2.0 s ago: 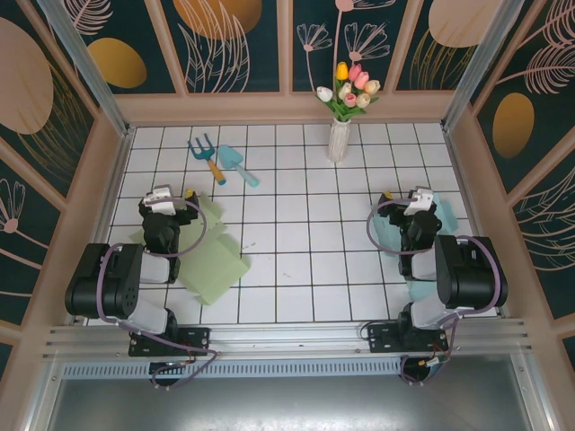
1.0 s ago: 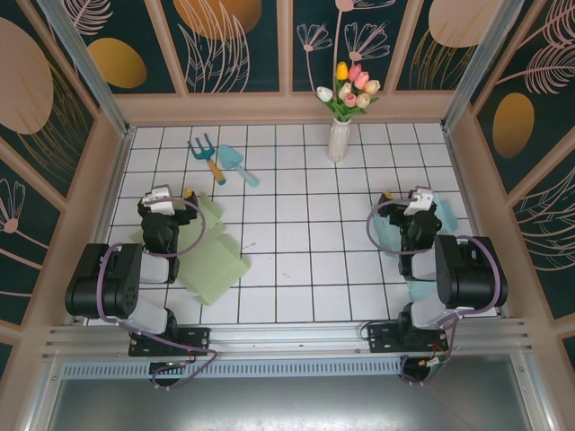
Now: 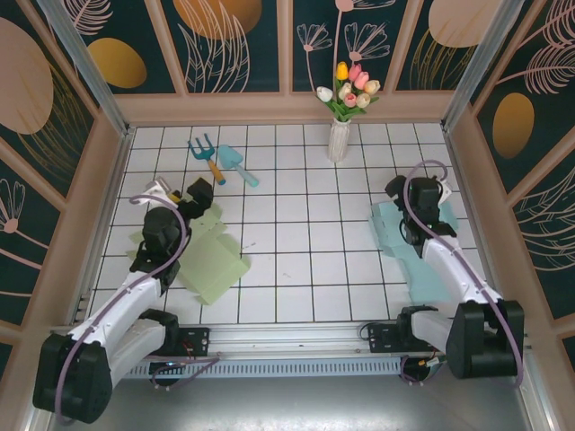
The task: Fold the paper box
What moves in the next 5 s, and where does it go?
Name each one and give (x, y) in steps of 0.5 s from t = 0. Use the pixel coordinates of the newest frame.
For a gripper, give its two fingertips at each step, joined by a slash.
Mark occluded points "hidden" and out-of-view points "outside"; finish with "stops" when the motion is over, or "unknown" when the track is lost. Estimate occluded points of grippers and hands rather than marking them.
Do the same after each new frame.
light blue paper box: (418, 243) (418, 243) (386, 227) (362, 228) (363, 228) (363, 228) (362, 228) (356, 228) (338, 229) (313, 230) (289, 231)
robot's left gripper: (178, 191)/(201, 178) (214, 206)/(237, 197) (226, 216)/(249, 207) (253, 214)/(278, 209) (296, 210)/(321, 207) (306, 218)/(325, 217) (310, 217)/(321, 216) (317, 215)/(317, 215) (277, 201)/(277, 201) (251, 211)/(251, 211) (240, 220)/(240, 220)
robot's right gripper: (399, 183)/(420, 206) (389, 217)/(408, 240) (355, 202)/(370, 224) (348, 197)/(366, 216) (378, 216)/(401, 230) (373, 224)/(398, 236) (370, 224)/(395, 236) (370, 225)/(395, 236) (363, 220)/(382, 224) (325, 185)/(339, 169) (316, 190)/(319, 170)

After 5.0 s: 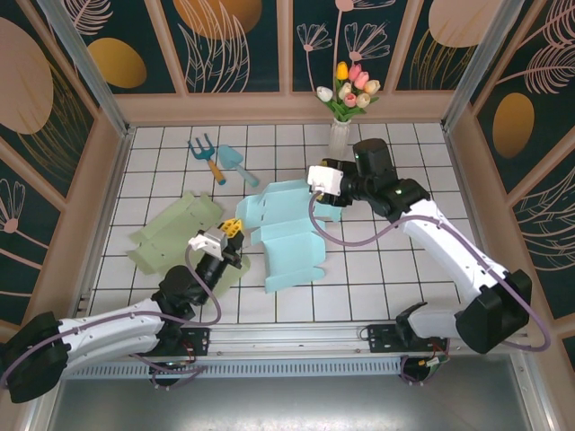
light blue paper box: (289, 231) (288, 231) (284, 216) (290, 210) (294, 213) (295, 216) stops
robot's left gripper: (240, 220)/(240, 220) (239, 220)/(239, 220) (231, 214)/(238, 216) (261, 199)/(265, 200) (270, 183)/(278, 184) (280, 179)/(288, 179) (266, 171)/(274, 170) (270, 174)/(279, 173) (265, 175)/(278, 173) (273, 178)/(283, 177) (292, 188)/(302, 187)
robot's right gripper: (317, 191)/(319, 170) (313, 188)/(314, 177) (316, 187)/(316, 186) (328, 179)/(328, 179) (334, 186)/(334, 185) (333, 192)/(334, 191) stops

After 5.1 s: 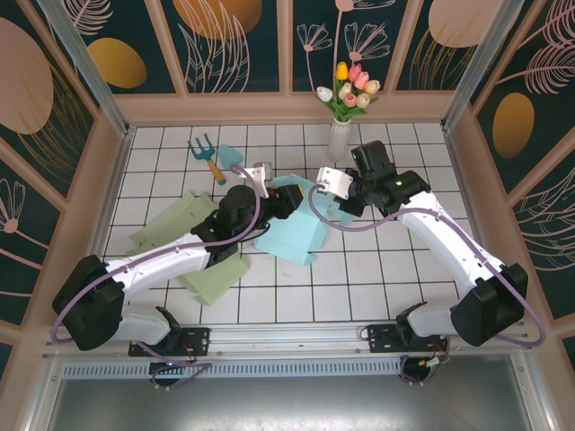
light blue paper box: (296, 216) (299, 218) (300, 222) (300, 220) (299, 219) (301, 214) (305, 223) (308, 232) (309, 232) (311, 233) (315, 234)
robot's left gripper: (292, 188)/(302, 187) (289, 218)/(301, 225) (276, 206)/(294, 214) (251, 191)/(271, 195) (264, 195)/(282, 198) (263, 199)/(281, 204) (267, 211)/(284, 218) (284, 203)/(302, 210) (277, 211)/(295, 217) (288, 217)/(304, 222) (299, 214)/(313, 219)
robot's right gripper: (336, 195)/(336, 194) (335, 193)/(336, 192) (334, 195)/(334, 194) (333, 196)/(333, 195) (334, 198)/(334, 197) (337, 192)/(337, 191) (338, 201)/(338, 201) (342, 205)/(342, 204) (345, 204)/(345, 203) stops

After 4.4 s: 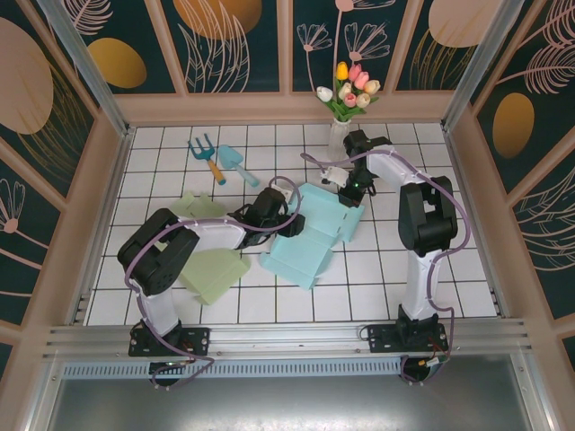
light blue paper box: (310, 233) (314, 233) (318, 234) stops
robot's left gripper: (284, 216)/(300, 220) (300, 217)/(314, 221) (270, 189)/(288, 192) (247, 206)/(263, 210) (255, 219)/(269, 224) (261, 223)/(274, 229) (265, 222)/(277, 228) (270, 220)/(281, 227) (283, 225)/(292, 231) (278, 219)/(289, 224) (274, 215)/(286, 219)
robot's right gripper: (345, 204)/(345, 203) (346, 205)/(346, 205) (343, 201)/(343, 200) (347, 200)/(347, 199) (339, 198)/(339, 198) stops

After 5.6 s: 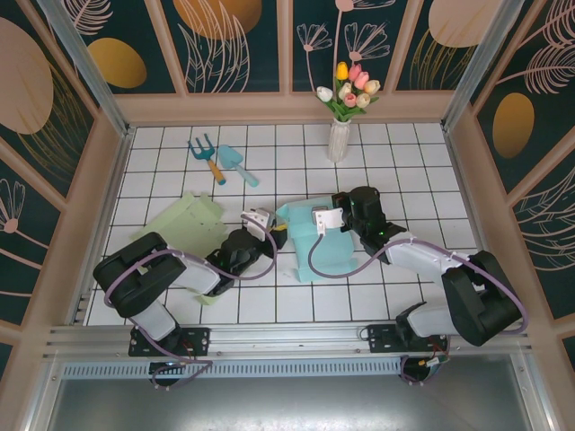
light blue paper box: (320, 236) (319, 237) (319, 238) (319, 240) (318, 241) (318, 241) (317, 241) (318, 241) (317, 243) (315, 244) (312, 246)
robot's left gripper: (275, 221)/(285, 226) (280, 224)/(290, 230) (271, 224)/(282, 230) (265, 225)/(278, 235) (271, 226)/(283, 236) (276, 224)/(286, 232) (276, 222)/(286, 228) (282, 224)/(290, 229) (284, 225)/(293, 230) (279, 223)/(289, 227) (277, 222)/(287, 226)
robot's right gripper: (334, 198)/(334, 197) (334, 199)/(334, 198) (333, 200)/(333, 199) (330, 203)/(330, 202) (330, 204)/(330, 203) (331, 203)/(331, 203) (331, 203)/(331, 202) (331, 203)/(331, 202) (329, 204)/(329, 203) (328, 209)/(327, 209) (325, 210)/(325, 209)

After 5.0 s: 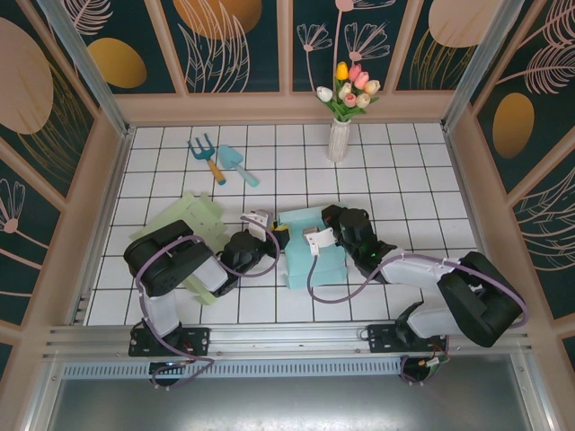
light blue paper box: (312, 246) (308, 246) (301, 242) stops
robot's left gripper: (277, 222)/(287, 226) (274, 220)/(283, 222) (270, 216)/(272, 216) (266, 216)/(273, 216) (268, 216)/(276, 217) (269, 213)/(272, 213) (261, 218)/(273, 219) (255, 225)/(268, 228) (269, 218)/(276, 220) (270, 215)/(271, 215) (262, 213)/(273, 213)

